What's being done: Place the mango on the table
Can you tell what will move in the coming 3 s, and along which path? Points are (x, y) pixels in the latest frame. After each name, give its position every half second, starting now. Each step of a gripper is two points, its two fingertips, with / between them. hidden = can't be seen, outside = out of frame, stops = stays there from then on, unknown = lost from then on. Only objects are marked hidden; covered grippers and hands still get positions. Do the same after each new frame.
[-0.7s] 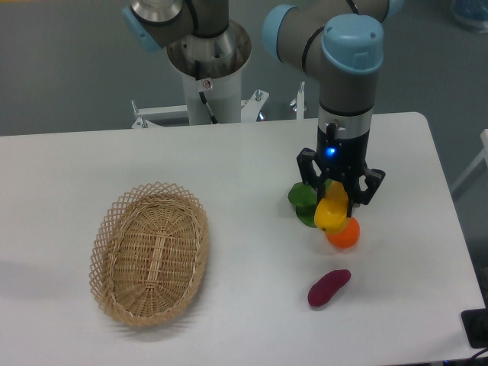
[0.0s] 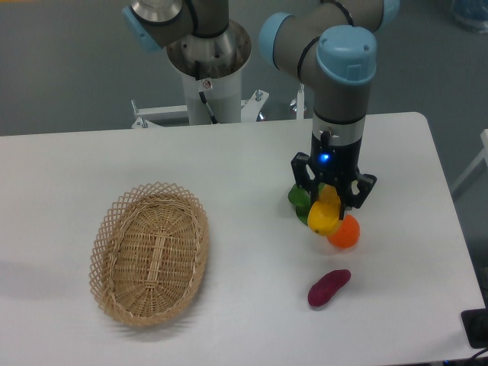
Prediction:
yellow mango: (326, 210) (301, 238) (277, 266) (262, 279) (255, 280) stops
black robot gripper: (313, 202)/(342, 213) (289, 231)/(317, 241) (265, 259)/(292, 268) (250, 273)/(276, 281) (242, 274)/(268, 282) (236, 273)/(277, 285) (245, 274)/(292, 287)

